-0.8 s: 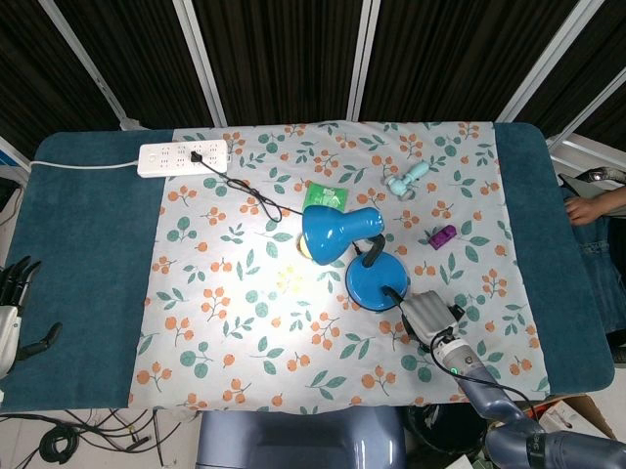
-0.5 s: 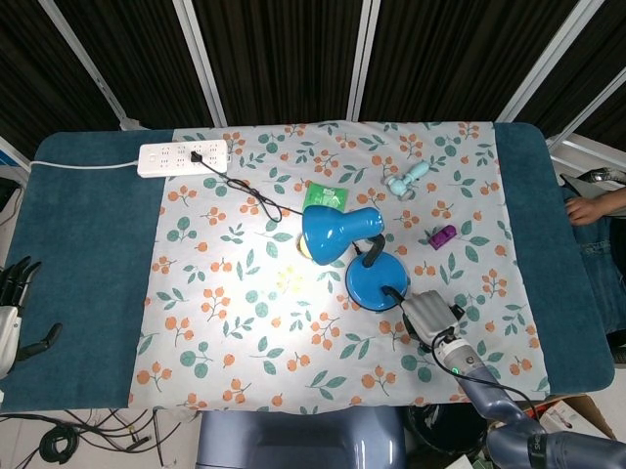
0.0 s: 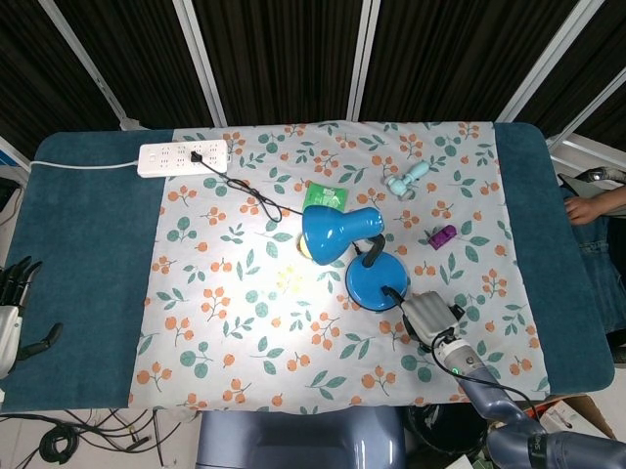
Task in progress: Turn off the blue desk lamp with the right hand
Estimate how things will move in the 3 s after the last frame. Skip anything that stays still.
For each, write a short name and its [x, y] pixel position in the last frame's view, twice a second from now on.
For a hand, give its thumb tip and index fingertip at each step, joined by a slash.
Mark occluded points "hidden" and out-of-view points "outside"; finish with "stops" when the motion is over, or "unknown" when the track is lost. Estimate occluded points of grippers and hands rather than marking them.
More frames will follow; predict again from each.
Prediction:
right robot hand: [405, 316]/[383, 289] [405, 316]/[383, 289] [405, 315]/[383, 289] [408, 306]/[389, 274] [439, 296]/[428, 245] [504, 328]/[508, 272] [515, 343]/[521, 287]

